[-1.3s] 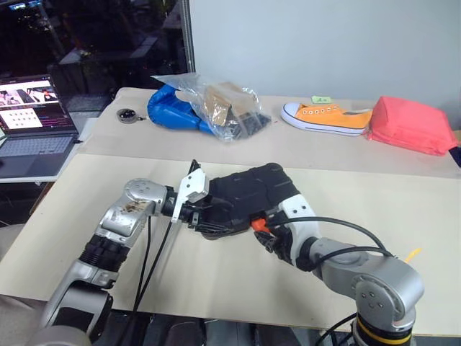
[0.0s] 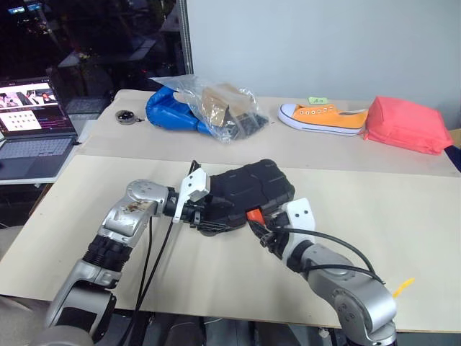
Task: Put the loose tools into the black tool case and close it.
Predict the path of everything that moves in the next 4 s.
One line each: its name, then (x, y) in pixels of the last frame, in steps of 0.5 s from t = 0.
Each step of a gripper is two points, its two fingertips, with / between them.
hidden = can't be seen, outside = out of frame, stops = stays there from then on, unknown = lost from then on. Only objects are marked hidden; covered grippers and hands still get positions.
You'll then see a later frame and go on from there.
left gripper: (230, 228)/(234, 205) (232, 225)/(235, 202) (233, 223)/(235, 200) (231, 224)/(234, 201) (229, 225)/(233, 202) (230, 226)/(233, 203) (233, 226)/(233, 203) (236, 225)/(232, 202) (232, 208)/(219, 183)
right gripper: (248, 221)/(251, 219) (255, 222)/(258, 221) (265, 225)/(267, 223) (259, 224)/(261, 222) (251, 225)/(253, 223) (250, 222)/(253, 220) (251, 216)/(254, 213) (253, 202)/(258, 198) (283, 202)/(294, 189)

